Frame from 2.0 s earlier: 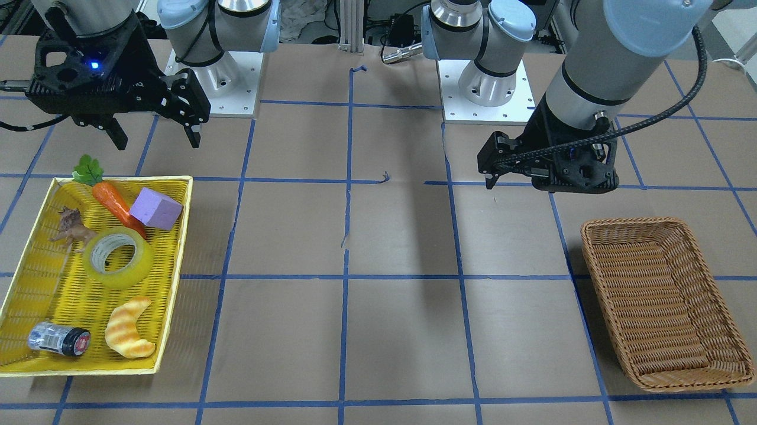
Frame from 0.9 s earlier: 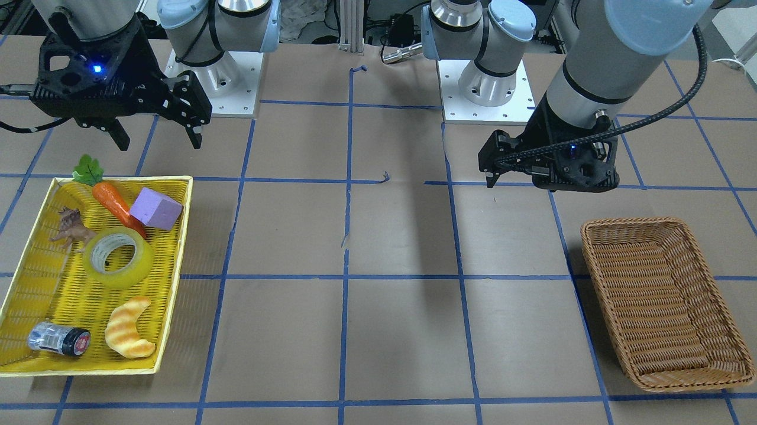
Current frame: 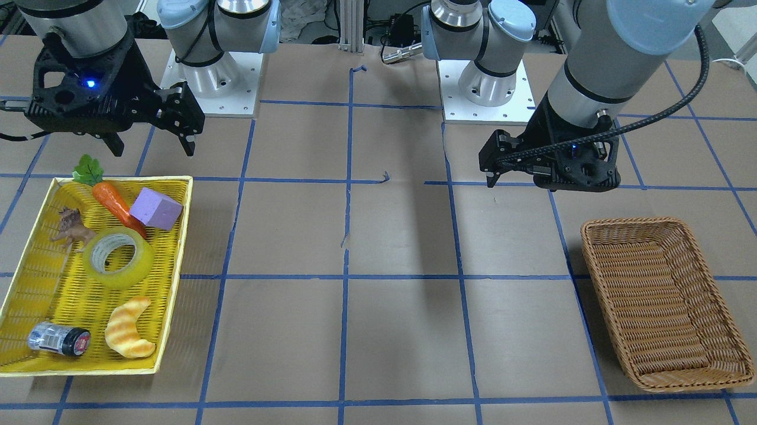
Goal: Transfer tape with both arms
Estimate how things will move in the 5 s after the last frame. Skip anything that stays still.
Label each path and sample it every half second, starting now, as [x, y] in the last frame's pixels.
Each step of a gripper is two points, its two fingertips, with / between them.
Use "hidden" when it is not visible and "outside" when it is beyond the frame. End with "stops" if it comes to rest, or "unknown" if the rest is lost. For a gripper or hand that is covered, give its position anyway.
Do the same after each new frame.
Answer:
yellow tape roll: [118, 257] [118, 257] [118, 257] [118, 257] [118, 257] [118, 257] [110, 256] [101, 255] [118, 256] [201, 264] [284, 273]
robot's right gripper: [190, 153]/[126, 154] [181, 154]/[116, 155] [150, 182]/[82, 183] [97, 206]/[31, 211] [90, 230]/[33, 237] [106, 253]/[59, 260] [113, 253]/[85, 257] [98, 253]/[88, 254] [69, 259]/[57, 261] [164, 270]/[151, 272] [284, 272]/[273, 273]

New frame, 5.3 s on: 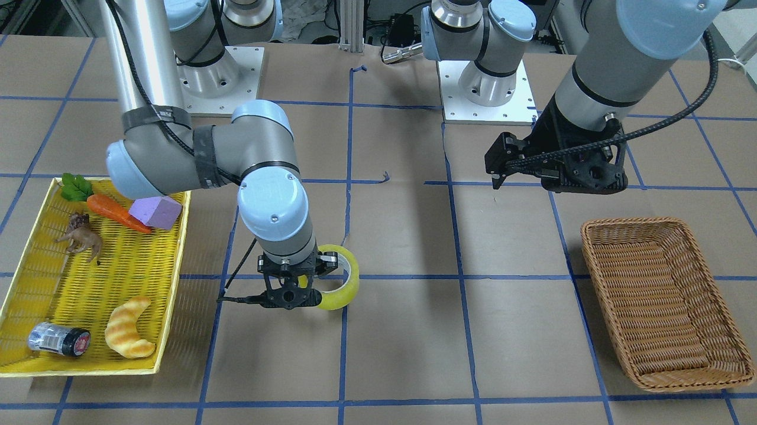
yellow tape roll: [331, 277] [337, 279] [343, 280] [343, 280] [343, 280] [343, 280] [343, 280] [343, 280] [368, 283] [398, 287] [427, 290]
robot's left gripper: [553, 189]/[497, 186] [555, 189]/[499, 186] [553, 190]/[497, 186] [521, 195]/[467, 190] [453, 217]/[403, 214] [403, 245]/[357, 242] [386, 272]/[342, 270] [385, 281]/[343, 280] [380, 284]/[353, 282] [376, 284]/[366, 283] [453, 292]/[442, 292]
robot's right gripper: [317, 274]/[307, 275] [328, 274]/[318, 275] [336, 267]/[296, 269] [291, 201]/[233, 203] [219, 126]/[155, 129] [205, 118]/[138, 120] stops

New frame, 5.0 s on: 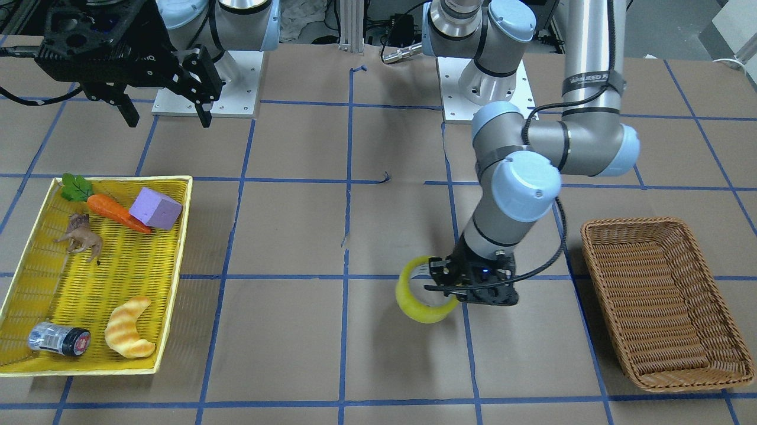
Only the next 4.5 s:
yellow tape roll: [427, 290] [508, 281] [589, 271] [657, 264] [655, 270] [653, 276] stops
robot's left gripper: [453, 292]/[442, 292] [564, 288]/[553, 287] [664, 271]/[653, 269] [685, 271]/[674, 270] [693, 278]/[667, 277] [681, 281]/[633, 281] [607, 254]/[557, 256] [560, 207]/[507, 209] [536, 184]/[480, 182] [533, 183]/[477, 180]

